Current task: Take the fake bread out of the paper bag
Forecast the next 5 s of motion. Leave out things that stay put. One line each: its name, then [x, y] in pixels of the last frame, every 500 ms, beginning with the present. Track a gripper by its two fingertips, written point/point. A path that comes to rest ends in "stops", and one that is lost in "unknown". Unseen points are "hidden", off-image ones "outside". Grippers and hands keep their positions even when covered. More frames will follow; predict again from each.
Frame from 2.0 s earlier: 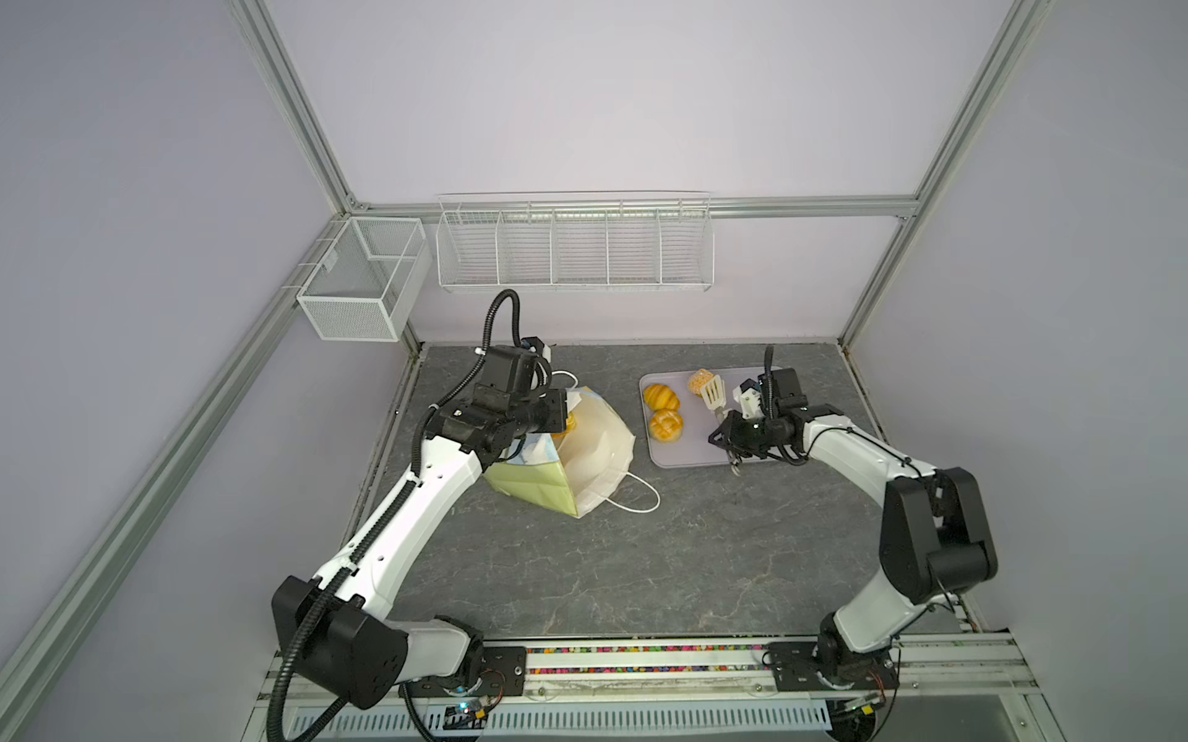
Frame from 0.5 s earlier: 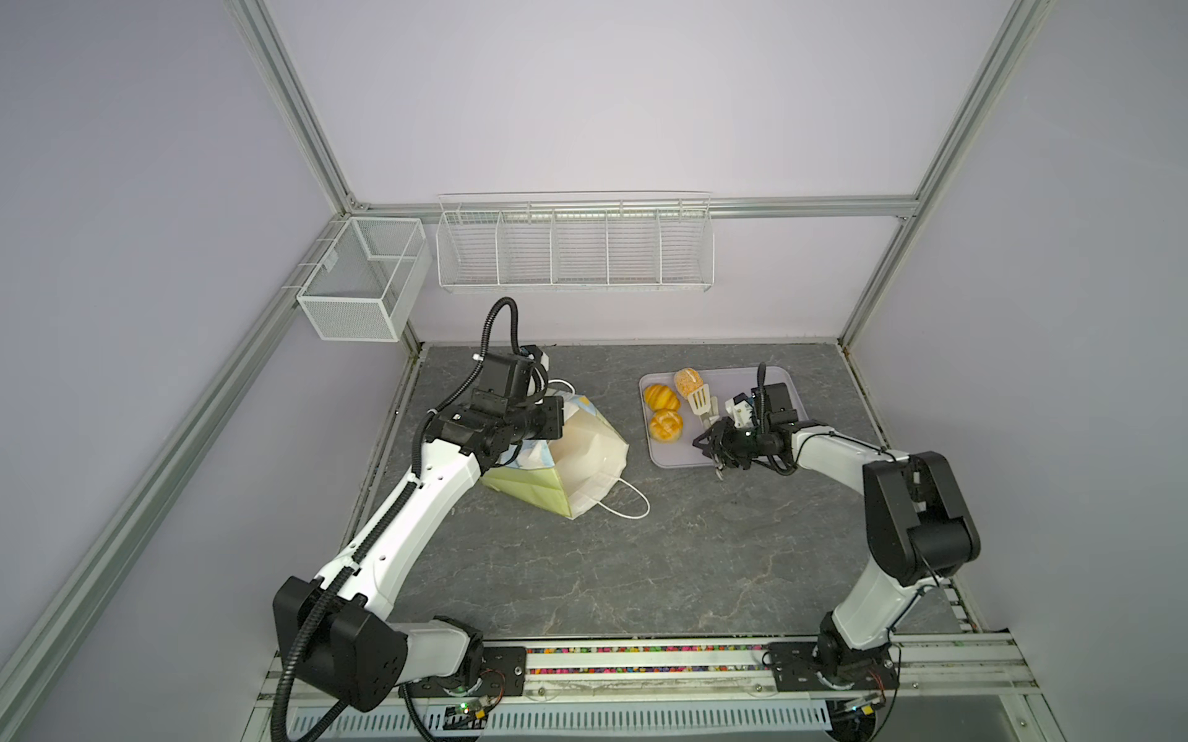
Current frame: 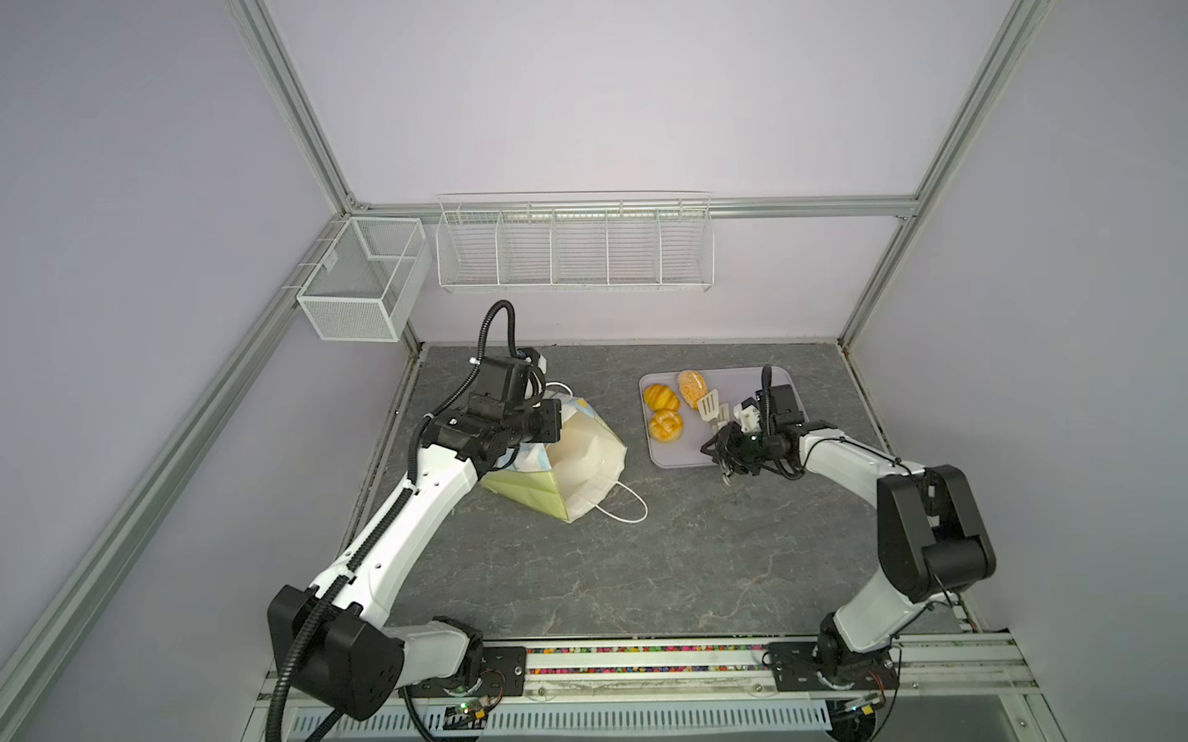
paper bag: [559, 460] [559, 460] [559, 464] [565, 479] [562, 491] [563, 491] [570, 484] [571, 483] [573, 481] [576, 478] [580, 473]
white slotted tongs: [716, 432] [724, 438] [718, 456] [678, 496] [637, 536] [615, 534] [601, 519] [592, 517] [592, 514] [598, 512] [613, 515]
long ridged bread loaf: hidden hidden [553, 441] [562, 454] [560, 467] [568, 469] [581, 464] [582, 464] [584, 462] stops
robot's left gripper: [555, 416]/[557, 416] [556, 418]/[558, 418] [556, 418]/[558, 419] [567, 433]/[569, 434] [560, 454]/[562, 455] [566, 456]/[568, 457] [578, 450]/[580, 451] [582, 450]/[584, 451] [582, 447]/[583, 448] [581, 446]/[583, 447] [587, 437]/[589, 438]
robot's right gripper: [701, 450]/[712, 459] [708, 459]/[721, 464] [708, 483]/[721, 482] [678, 527]/[692, 518] [639, 569]/[651, 556] [610, 566]/[624, 553] [598, 556]/[613, 546] [586, 554]/[601, 543] [578, 547]/[591, 538] [593, 541]/[600, 537] [617, 544]/[625, 539]

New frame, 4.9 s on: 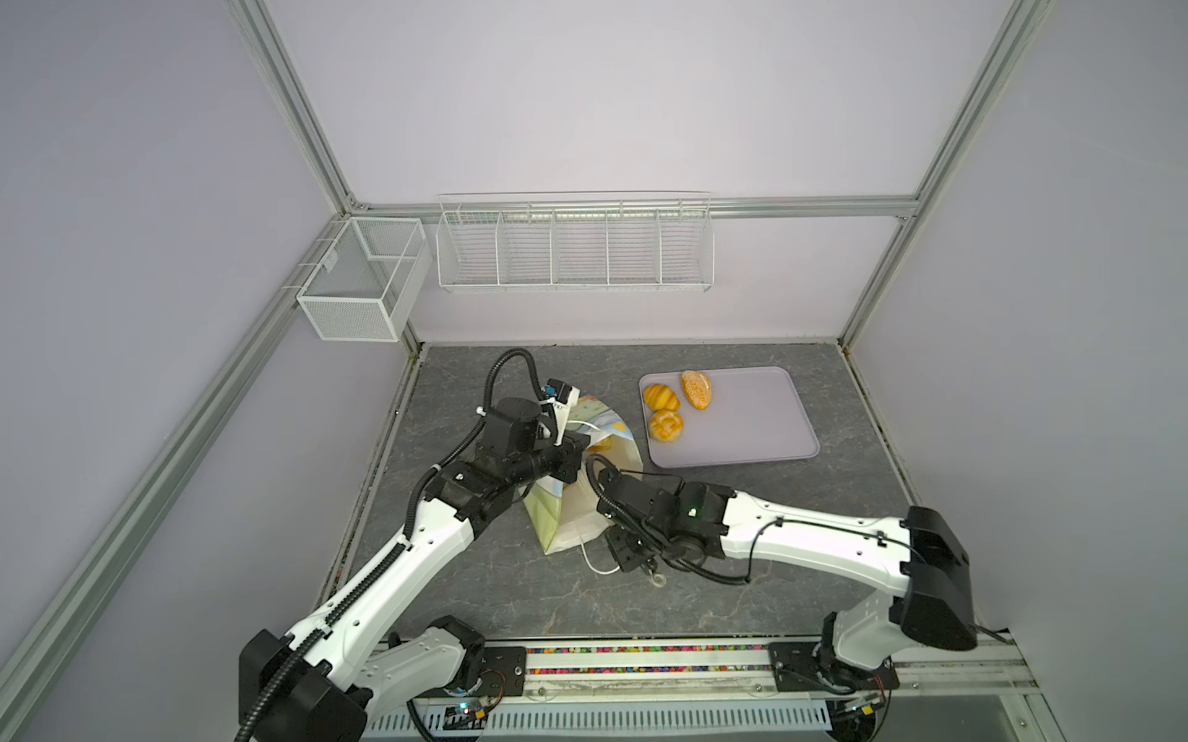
white slotted tongs: [611, 514] [620, 518] [607, 518] [599, 504] [598, 501] [598, 501] [606, 508] [607, 515] [598, 519] stops
robot's right gripper: [614, 545]/[622, 540] [621, 547]/[629, 543] [597, 554]/[609, 551] [590, 540]/[607, 538] [577, 536]/[595, 534] [583, 532]/[590, 530] [609, 540]/[617, 538] [606, 546]/[621, 541] [596, 556]/[616, 548] [581, 561]/[602, 553] [593, 555]/[601, 551]

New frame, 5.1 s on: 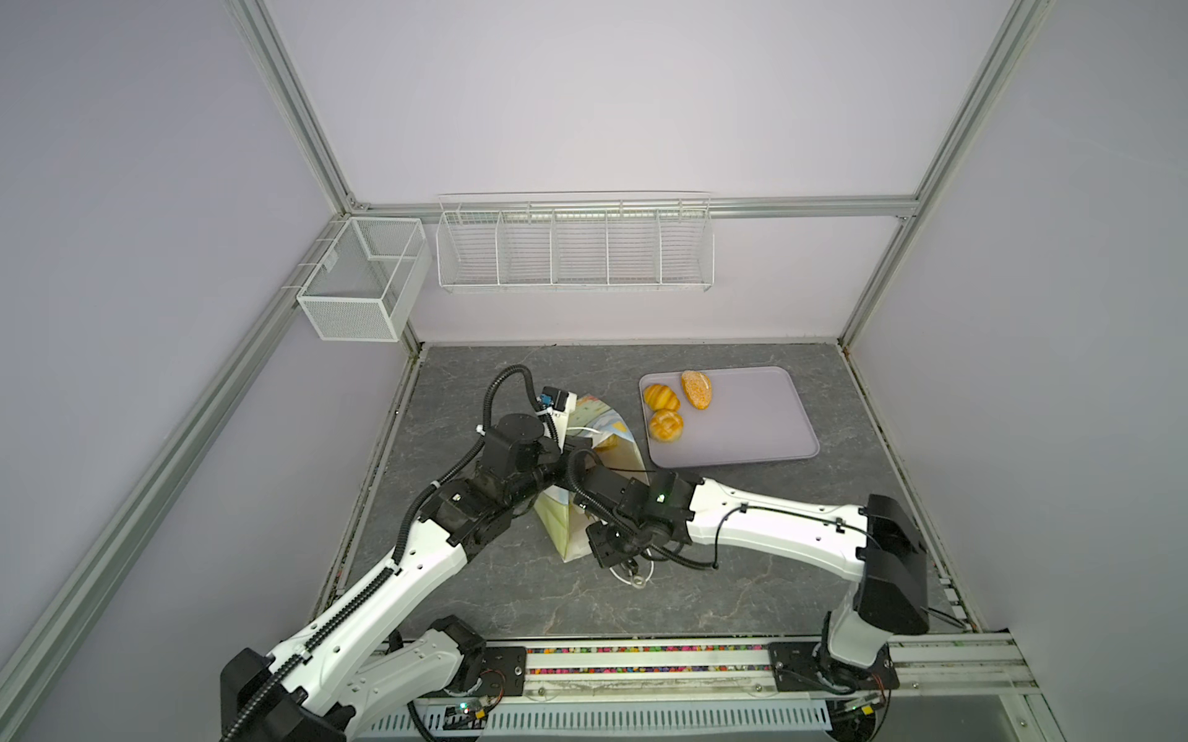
white slotted tongs: [592, 514] [620, 518] [629, 519] [649, 514] [672, 503] [704, 448] [762, 429] [757, 438] [732, 442] [725, 443] [726, 454]
small striped bread roll: hidden [577, 486] [583, 488] [599, 473] [620, 452] [661, 391] [730, 379] [729, 407] [706, 419] stops
robot's left gripper: [589, 442]/[591, 442] [589, 441]/[591, 441] [589, 427]/[592, 427] [585, 417]/[587, 417] [589, 416]/[591, 416] [591, 412]/[594, 412] [593, 417]/[595, 417] [591, 416]/[593, 417] [588, 417]/[590, 417] [583, 418]/[585, 418] [578, 418]/[580, 419]
robot's right gripper: [600, 550]/[608, 547] [621, 549]/[629, 544] [634, 552]/[642, 547] [663, 552]/[671, 547] [671, 537]/[679, 532] [697, 479]/[705, 476] [763, 455]/[772, 454] [742, 467]/[750, 468] [723, 475]/[731, 476] [719, 467]/[735, 467] [725, 462]/[740, 461]

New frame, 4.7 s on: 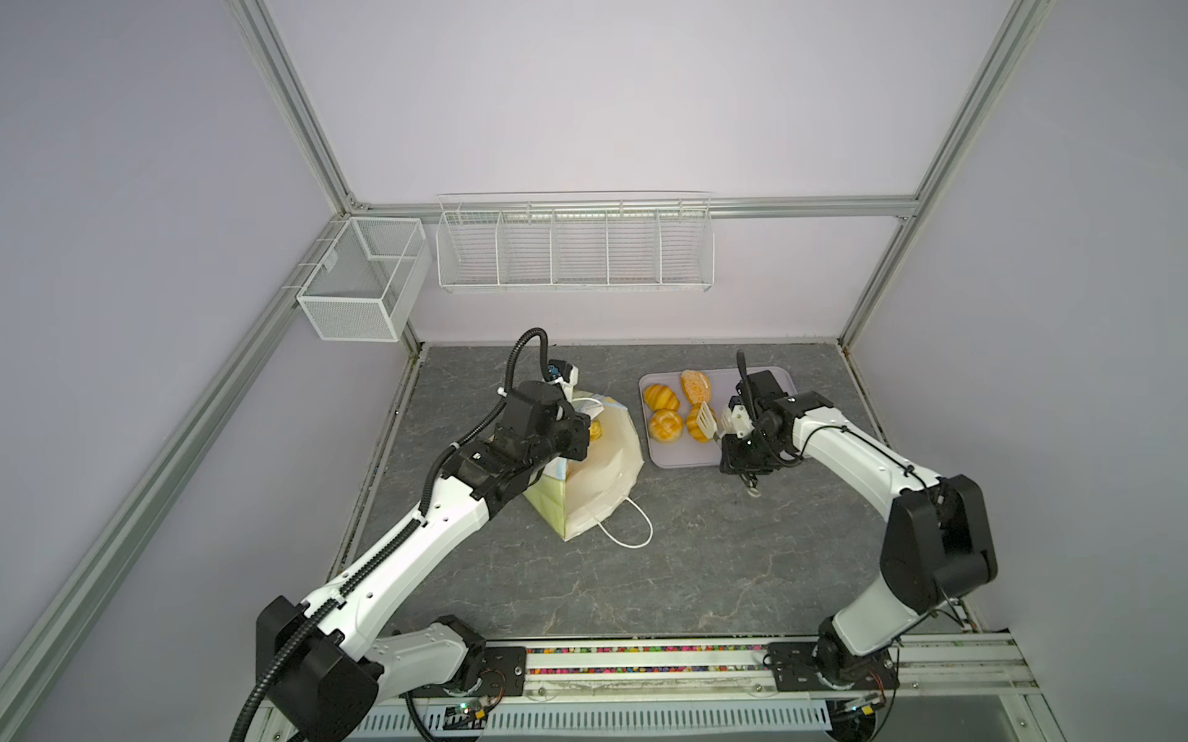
white slotted tongs: [724, 443] [727, 461] [722, 482] [667, 511] [616, 506] [603, 497] [595, 491] [591, 488] [594, 487] [597, 485] [614, 481]
robot's right gripper: [721, 470]/[738, 470] [728, 463]/[742, 461] [722, 519]/[733, 515] [661, 550]/[672, 542] [613, 541]/[626, 535] [596, 538]/[612, 533] [597, 533]/[613, 528] [591, 533]/[607, 528] [591, 532]/[606, 529] [592, 528]/[601, 527] [606, 522]/[614, 521]

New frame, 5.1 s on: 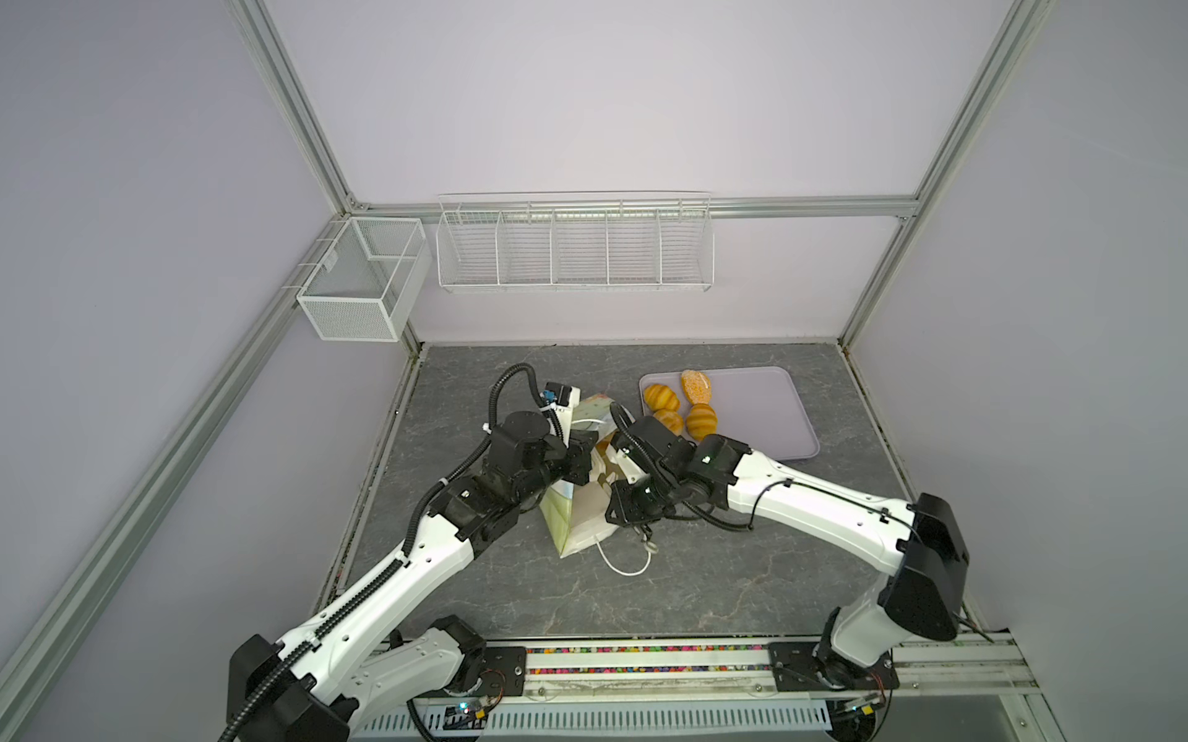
paper bag: [583, 473] [580, 473] [579, 464] [579, 456] [581, 448] [583, 449] [577, 455] [571, 461] stops
white slotted tongs: [618, 480] [624, 493] [637, 490] [674, 477] [712, 451] [774, 405] [797, 408] [792, 421] [763, 430] [753, 431] [776, 430]
round orange bun: hidden [581, 466] [590, 460] [616, 434] [652, 408] [731, 367] hidden hidden hidden hidden [744, 417]
long ridged bread loaf: [592, 454] [591, 451] hidden hidden [579, 440] [579, 437] [574, 441] [569, 446] stops
robot's left gripper: [594, 435]/[596, 435] [587, 427]/[589, 428] [590, 423]/[592, 423] [589, 410]/[591, 410] [588, 400]/[591, 400] [592, 402]/[594, 402] [576, 400]/[579, 400] [572, 413]/[574, 413] [567, 421]/[570, 421] stops
robot's right gripper: [607, 518]/[615, 517] [618, 529]/[626, 526] [638, 524]/[646, 521] [671, 511]/[679, 508] [703, 486]/[711, 484] [768, 427]/[776, 427] [814, 434]/[823, 431] [802, 449]/[809, 444] [777, 452]/[786, 444] [758, 454]/[768, 448] [783, 443]/[791, 440]

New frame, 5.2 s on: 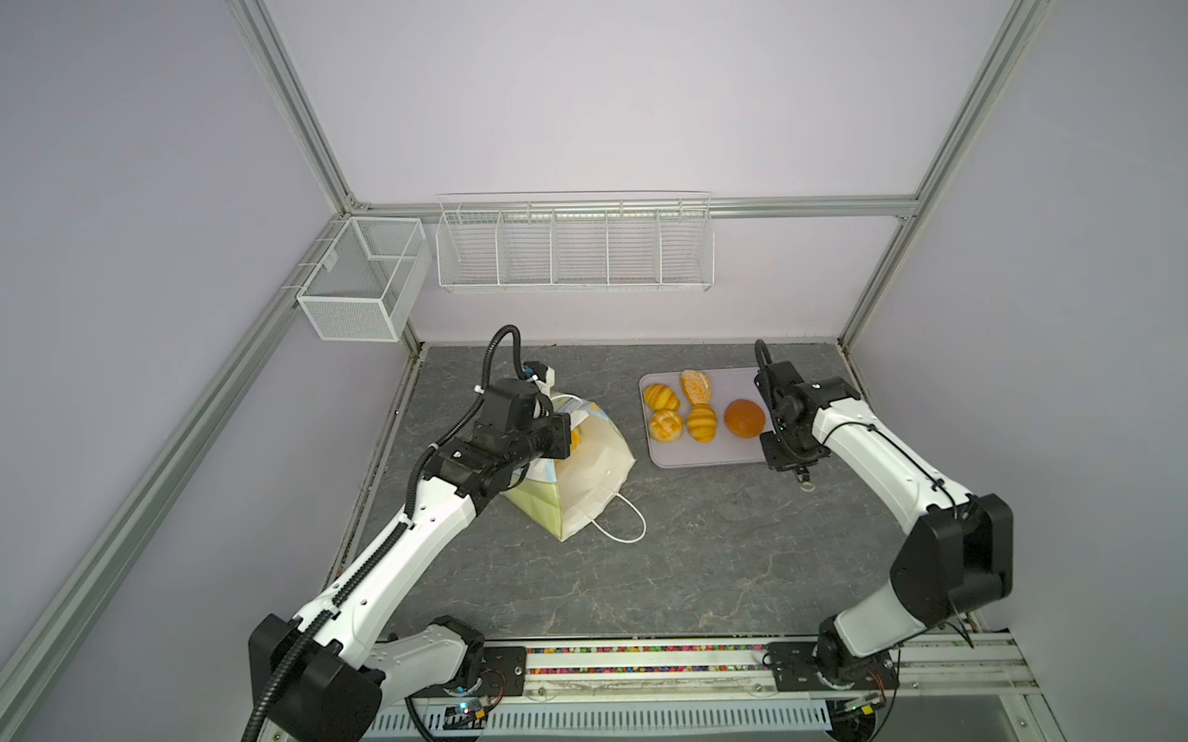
paper bag: [568, 467] [572, 470] [574, 468] [564, 450] [579, 457] [599, 469] [601, 470] [594, 480] [592, 482] [587, 477] [582, 472]
white slotted tongs: [783, 436] [746, 460] [714, 477] [699, 471] [712, 481] [733, 496] [712, 530] [651, 523] [618, 517] [609, 508] [607, 502]
robot's left gripper: [567, 423]/[569, 423] [568, 416]/[571, 416] [569, 421]/[571, 422] [536, 402]/[539, 402] [584, 404]/[586, 405] [621, 426]/[623, 428] [633, 444]/[635, 445] [619, 455]/[621, 456] [621, 451]/[624, 452] [617, 447]/[619, 448] [607, 441]/[609, 442]
robot's right gripper: [786, 463]/[795, 461] [743, 468]/[752, 466] [706, 518]/[714, 514] [690, 508]/[699, 503] [690, 504]/[698, 501] [734, 518]/[742, 516] [707, 560]/[714, 557] [641, 555]/[651, 553] [606, 543]/[621, 543] [599, 542]/[617, 543] [596, 536]/[614, 538]

